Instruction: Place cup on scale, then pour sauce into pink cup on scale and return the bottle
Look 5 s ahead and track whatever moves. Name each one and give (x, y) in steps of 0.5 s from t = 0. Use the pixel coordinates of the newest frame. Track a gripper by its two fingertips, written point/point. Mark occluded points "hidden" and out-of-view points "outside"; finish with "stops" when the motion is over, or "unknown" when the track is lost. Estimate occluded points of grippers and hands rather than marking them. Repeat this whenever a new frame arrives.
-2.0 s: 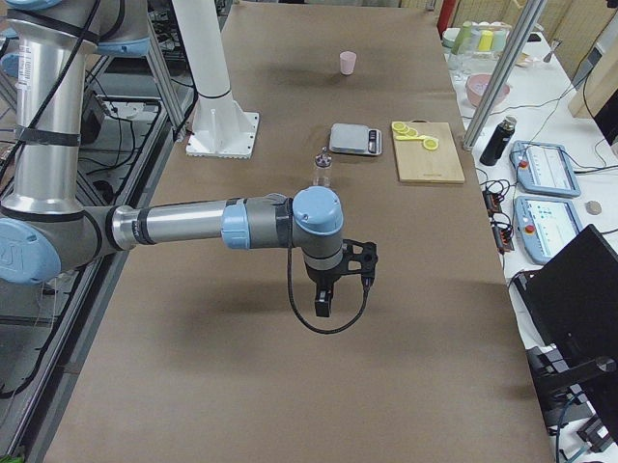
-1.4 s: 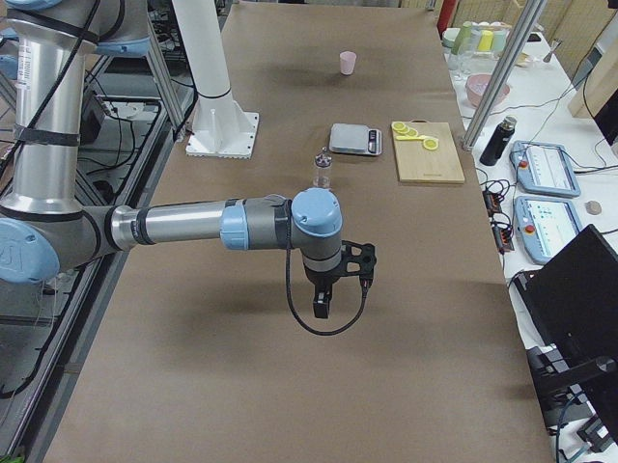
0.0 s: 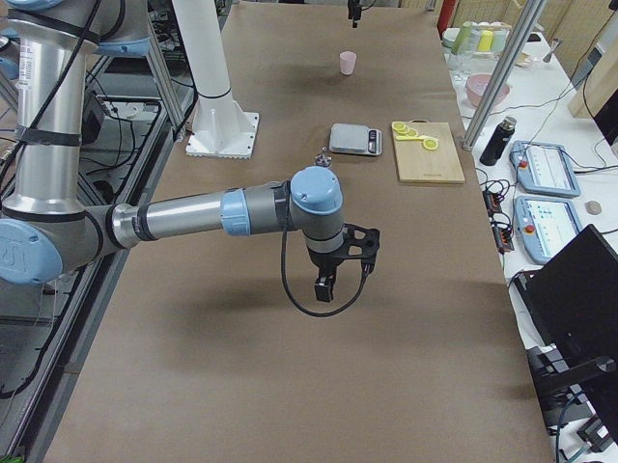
robot's left gripper: (350, 23)/(354, 31) (349, 31)/(353, 39) (349, 36)/(354, 44) (348, 40)/(353, 48) (347, 44)/(351, 53) (345, 49)/(348, 56) (344, 52)/(346, 58) (345, 57)/(346, 58) (348, 59)/(348, 60) (349, 57)/(349, 57) (355, 62)/(355, 63)
robot's right gripper: (337, 263)/(330, 296) (343, 222)/(335, 254) (337, 182)/(329, 211) (323, 152)/(314, 177) (309, 140)/(302, 162) (295, 132)/(289, 152) (292, 144)/(289, 162) (294, 163)/(292, 181) (296, 168)/(295, 185) (305, 167)/(305, 184) (310, 162)/(311, 179)

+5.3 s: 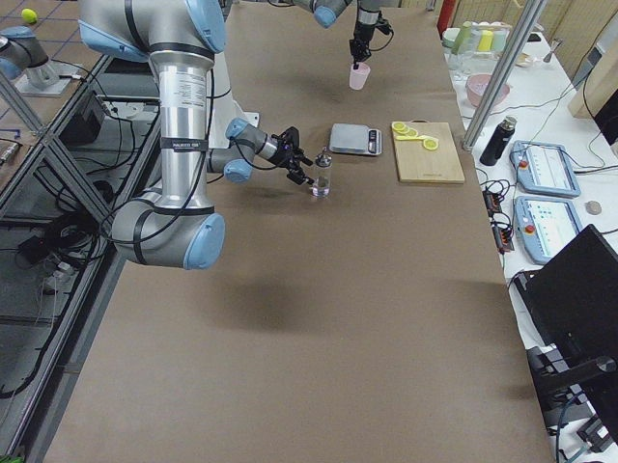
pink cup: (359, 76) (360, 92) (361, 107) (362, 120) (359, 124) (358, 126) (358, 126) (358, 126) (358, 126) hidden hidden
clear glass sauce bottle: (323, 174) (323, 174) (323, 174) (324, 174) (324, 174) (328, 169) (335, 161) (342, 153) (354, 153) (362, 153) (365, 151)
robot's left gripper: (355, 72)/(356, 72) (363, 88)/(363, 88) (361, 105)/(361, 106) (357, 116)/(357, 116) (354, 121)/(355, 121) (352, 118)/(356, 122) (351, 98)/(362, 108) (350, 69)/(353, 81) (361, 45)/(361, 57) (368, 19)/(368, 31) outside/(367, 3)
robot's right gripper: (312, 166)/(313, 183) (318, 170)/(319, 187) (322, 168)/(323, 185) (323, 169)/(324, 186) (324, 166)/(326, 183) (325, 168)/(327, 185) (331, 163)/(333, 175) (343, 153)/(347, 162) (356, 154)/(360, 160) (369, 159)/(376, 159) (374, 155)/(383, 149)

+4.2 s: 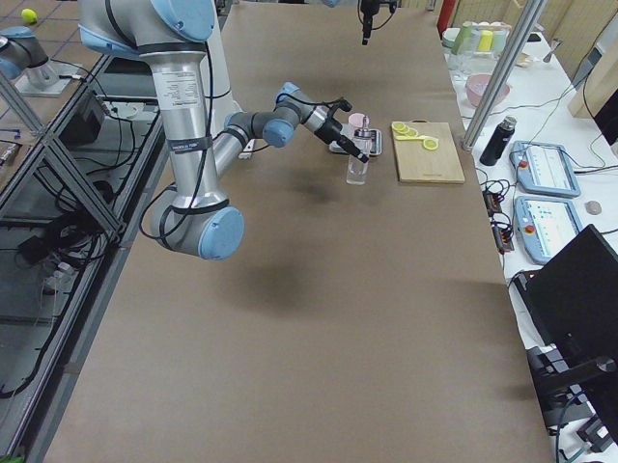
clear glass sauce bottle: (360, 154) (363, 152) (366, 150) (370, 148) (367, 146) (365, 144) (365, 141) (369, 135) stops
robot's left gripper: (365, 35)/(364, 47) (370, 7)/(370, 17) outside outside outside stops
robot's right gripper: (362, 157)/(367, 161) (372, 158)/(380, 154) (373, 153)/(383, 146) (371, 152)/(380, 143) (364, 148)/(373, 138) (363, 152)/(372, 140) (365, 149)/(374, 137) (368, 145)/(378, 132) (375, 137)/(386, 123) (375, 140)/(385, 126) (373, 138)/(382, 127)

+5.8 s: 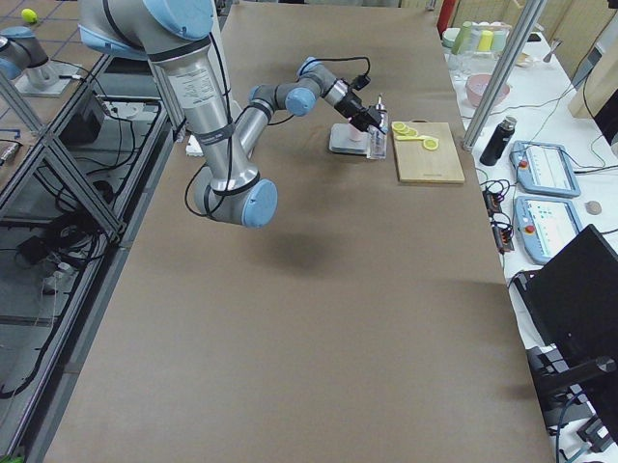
clear glass sauce bottle: (378, 131) (378, 156) (377, 177) (375, 188) (373, 199) (371, 208) stops
robot's right gripper: (378, 137)/(386, 134) (382, 158)/(388, 162) (382, 176)/(384, 187) (380, 191)/(379, 205) (378, 201)/(377, 215) (377, 204)/(376, 218) (375, 205)/(374, 219) (375, 206)/(374, 220) (374, 203)/(373, 218) (372, 197)/(371, 217) (368, 196)/(367, 216)

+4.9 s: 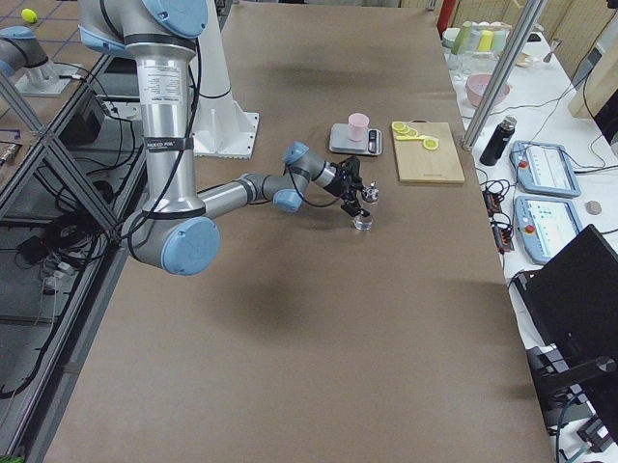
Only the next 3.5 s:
robot's right gripper: (369, 196)/(368, 216) (359, 197)/(358, 217) (346, 181)/(345, 201) (340, 167)/(337, 188) (350, 184)/(344, 209) (353, 233)/(342, 261) (335, 293)/(319, 325) (331, 300)/(313, 332)

